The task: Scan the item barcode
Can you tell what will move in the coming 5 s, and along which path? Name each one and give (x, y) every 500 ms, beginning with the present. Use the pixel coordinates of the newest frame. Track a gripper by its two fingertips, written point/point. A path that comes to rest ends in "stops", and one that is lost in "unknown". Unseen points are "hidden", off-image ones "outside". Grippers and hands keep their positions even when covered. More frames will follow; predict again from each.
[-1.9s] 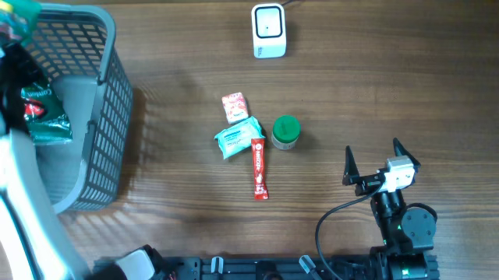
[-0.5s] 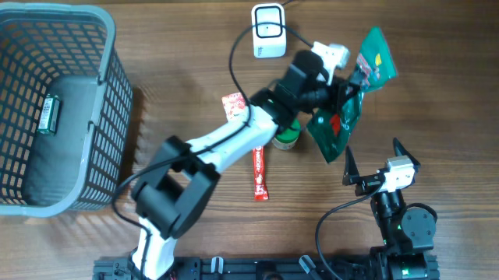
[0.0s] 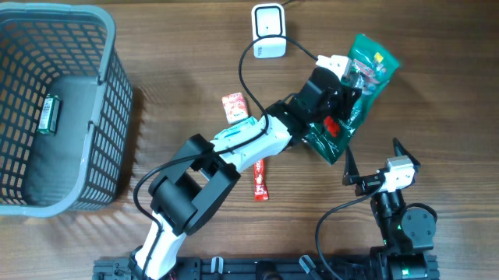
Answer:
small green and white box: (49, 114) (49, 114) (49, 114) hidden hidden hidden hidden hidden hidden hidden (59, 110)
robot's left gripper: (354, 90)/(362, 92) (350, 74)/(355, 75) (255, 57)/(274, 63) (12, 93)/(38, 47) (31, 105)/(60, 75) (37, 123)/(71, 104) (45, 125)/(79, 107) (55, 126)/(83, 112) (56, 122)/(85, 107) (52, 118)/(83, 102) (61, 111)/(70, 106)

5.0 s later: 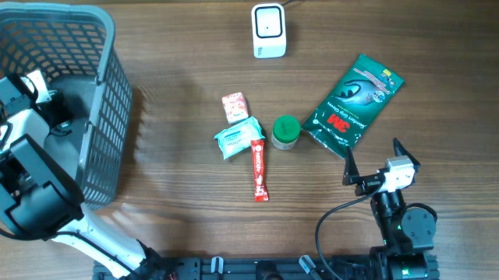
small green and white box: (59, 110) (57, 109) (92, 75) (167, 70) (269, 100) (309, 118) (308, 150) (308, 163) stops
robot's left gripper: (61, 111)/(70, 106) (62, 112)/(66, 109) (36, 54)/(45, 51) (187, 68)/(196, 71) (272, 101)/(278, 103) (318, 131)/(325, 134) (304, 159)/(317, 166) (270, 119)/(301, 131) outside (4, 10)/(94, 6) outside

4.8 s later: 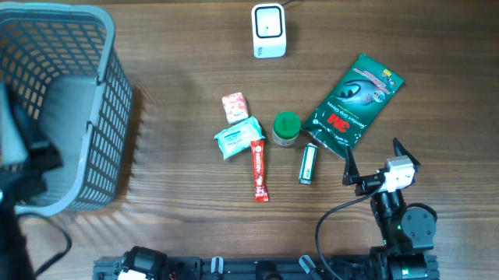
robot's left gripper: outside/(8, 79) outside outside outside outside/(74, 191) (84, 159)/(135, 150) (117, 163)/(160, 159) (145, 166)/(184, 170) (149, 172)/(187, 175) stops
robot's right gripper: (349, 147)/(393, 139) (349, 147)/(393, 139) (349, 147)/(393, 139) (349, 147)/(392, 139) (335, 154)/(372, 141) (332, 143)/(366, 138) (305, 141)/(328, 151) (302, 139)/(325, 150) (299, 115)/(333, 125) (274, 111)/(311, 114) (271, 129)/(306, 130)

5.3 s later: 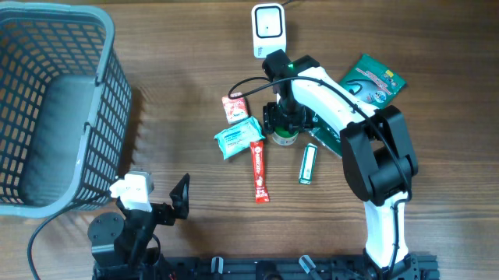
jar with green lid: (286, 129) (288, 136) (282, 137) (282, 106) hidden hidden hidden hidden hidden (497, 122) (497, 124)
robot's right gripper: (271, 132)/(297, 131) (277, 145)/(300, 143) (263, 146)/(287, 147) (263, 84)/(288, 85) outside (254, 0)/outside (267, 2)/(291, 0) (328, 16)/(353, 15) (492, 60)/outside (497, 111)/outside outside

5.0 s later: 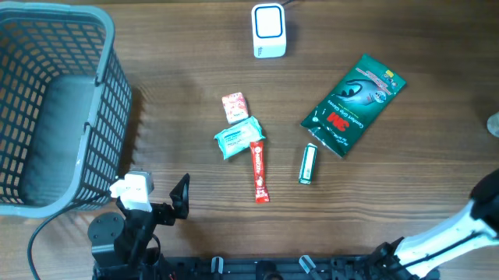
green 3M gloves pack: (354, 106) (354, 106) (354, 106) (354, 106) (353, 101) (349, 101) (344, 100) (345, 101) (324, 96) (288, 88) (251, 79)
robot's right gripper: outside (377, 43)/(402, 71) (323, 87)/(352, 106) (343, 93)/(370, 112) (342, 90)/(369, 108) (336, 86)/(364, 105) (331, 74)/(361, 93) (324, 84)/(354, 98) (336, 93)/(337, 94) (286, 77)/(286, 78) (251, 85)/(251, 84)

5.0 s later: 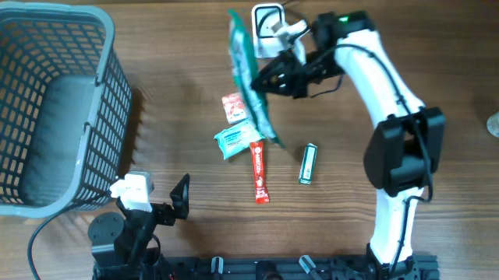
green 3M gloves pack: (251, 79) (228, 94) (248, 129) (248, 128) (242, 115) (236, 103) (225, 67) (214, 28) (207, 26) (196, 46) (207, 70)
small pink packet: (235, 107) (235, 107) (235, 107) (235, 107) hidden hidden (219, 98) (203, 90) stops
light teal wipes packet: (239, 137) (239, 137) (239, 137) (239, 137) (239, 137) (239, 137) (233, 120) (228, 104) stops
robot's right gripper: (251, 85)/(251, 84) (226, 101)/(226, 100) (241, 118)/(242, 119) (240, 117)/(241, 118) (244, 115)/(244, 115) (238, 110)/(237, 109) (223, 75)/(222, 73) (220, 5)/(220, 4) (221, 10)/(221, 9) (198, 68)/(197, 66) (216, 77)/(216, 78)

